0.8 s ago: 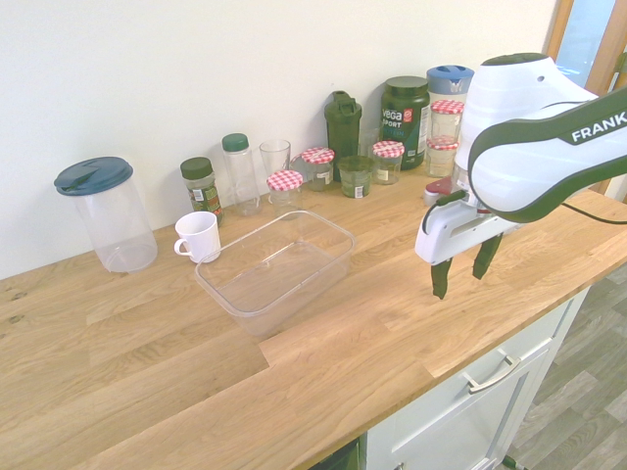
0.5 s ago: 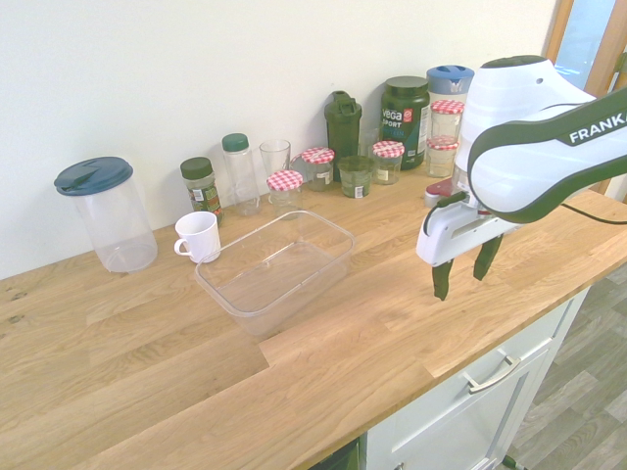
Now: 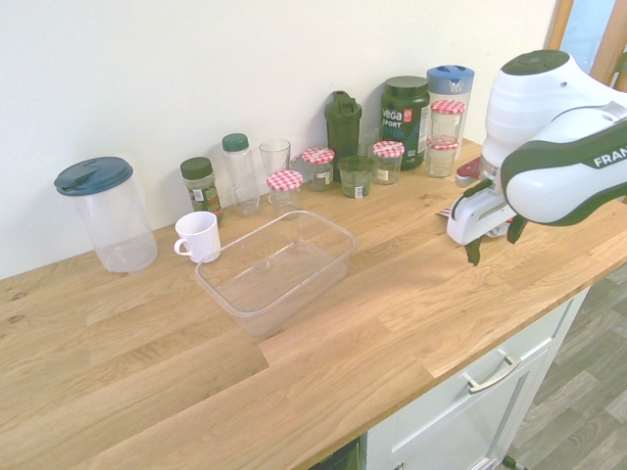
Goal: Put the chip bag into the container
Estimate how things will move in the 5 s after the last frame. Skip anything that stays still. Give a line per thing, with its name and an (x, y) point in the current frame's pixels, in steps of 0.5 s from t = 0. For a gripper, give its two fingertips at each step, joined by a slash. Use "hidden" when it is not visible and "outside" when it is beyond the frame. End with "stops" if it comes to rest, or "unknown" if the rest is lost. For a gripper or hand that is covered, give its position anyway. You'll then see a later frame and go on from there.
red and silver chip bag: (482, 214) (482, 214) (483, 214) (485, 214) (486, 211) (466, 196) (384, 166) hidden hidden hidden hidden
robot gripper: (474, 264)/(511, 243) (480, 247)/(514, 226) (484, 236)/(513, 216) (487, 234)/(508, 217) (492, 226)/(503, 217) (475, 205)/(482, 199) (397, 172)/(404, 166) (340, 222)/(346, 215) (283, 271)/(288, 264) (279, 278)/(302, 256) (276, 283)/(313, 249)

